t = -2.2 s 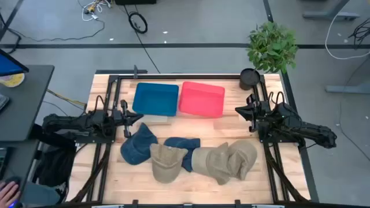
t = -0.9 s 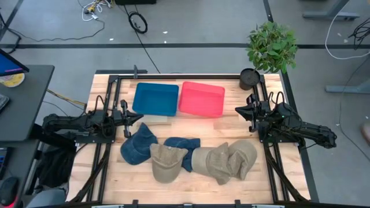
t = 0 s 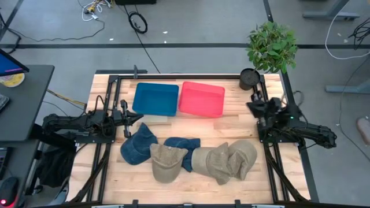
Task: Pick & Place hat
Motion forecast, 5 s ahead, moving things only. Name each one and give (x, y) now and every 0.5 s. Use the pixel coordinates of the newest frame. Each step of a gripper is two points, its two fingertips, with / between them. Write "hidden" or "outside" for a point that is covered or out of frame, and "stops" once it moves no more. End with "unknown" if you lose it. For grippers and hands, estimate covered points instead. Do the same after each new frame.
robot's right gripper: (247, 104)/(247, 103) (275, 83)/(274, 82) (277, 67)/(276, 67) (254, 58)/(253, 57) (217, 68)/(217, 68) (198, 77)/(198, 77) (185, 89)/(185, 89) (175, 115)/(176, 113) (165, 134)/(167, 129) (164, 149)/(167, 143) (167, 155)/(170, 149)

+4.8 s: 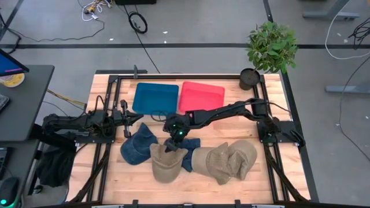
tan baseball cap: (168, 162) (168, 162) (168, 162) (168, 162) (169, 165) (169, 169) (169, 169) (169, 169) (169, 171) (169, 176) (168, 172)
blue baseball cap: (183, 153) (183, 153) (183, 153) (183, 153) (184, 157) (185, 159) stops
robot's right gripper: (165, 153)/(169, 148) (167, 153)/(170, 148) (162, 148)/(165, 142) (166, 151)/(169, 145) (169, 153)/(173, 147) (169, 160)/(171, 155) (165, 152)/(167, 147) (166, 153)/(168, 148) (164, 160)/(165, 155) (167, 164)/(167, 163) (166, 165)/(166, 164)

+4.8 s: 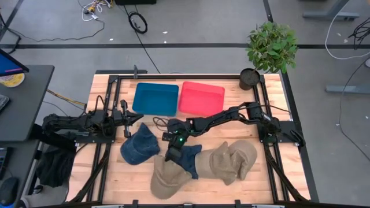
tan baseball cap: (168, 177) (169, 166) (163, 146) (167, 117) (180, 96) (189, 94) (197, 96) (202, 97) (200, 99) stops
robot's right gripper: (166, 162)/(166, 162) (164, 160)/(164, 160) (159, 138)/(159, 138) (165, 105)/(165, 105) (181, 83)/(181, 83) (193, 82)/(193, 82) (204, 93)/(204, 93) (212, 93)/(212, 93) (211, 90)/(211, 90) (208, 95)/(208, 95) (209, 95)/(209, 95)

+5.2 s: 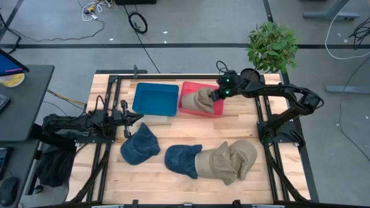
robot's right gripper: (209, 96)/(209, 96) (204, 95)/(206, 94) (208, 91)/(211, 91) (205, 94)/(205, 94) (202, 102)/(202, 102) (197, 103)/(197, 103) (197, 96)/(197, 96) (206, 106)/(206, 106) (218, 126)/(218, 125) (229, 143)/(234, 139) (221, 162)/(230, 157)

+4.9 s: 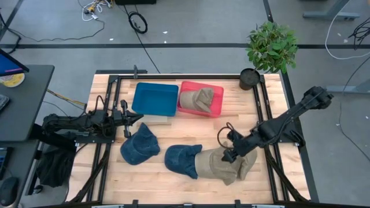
tan baseball cap: (216, 164) (216, 164) (215, 159) (213, 146) (210, 131) (208, 115) (205, 100) (204, 99) stops
robot's right gripper: (222, 160)/(232, 154) (220, 166)/(227, 162) (223, 166)/(224, 166) (219, 146)/(219, 146) (216, 123)/(217, 123) (214, 106)/(214, 106) (211, 96)/(211, 96) (208, 93)/(208, 93) (204, 96)/(204, 96) (205, 92)/(206, 92) (205, 101)/(206, 101)

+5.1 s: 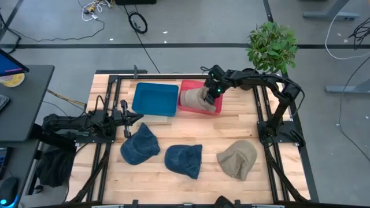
robot's right gripper: (205, 101)/(205, 101) (203, 99)/(204, 97) (206, 96)/(209, 93) (209, 106)/(211, 104) (210, 108)/(210, 108) (211, 106)/(211, 106) (212, 111)/(212, 111) (207, 91)/(207, 91) (206, 100)/(206, 100) (204, 95)/(204, 95) (198, 101)/(198, 101)

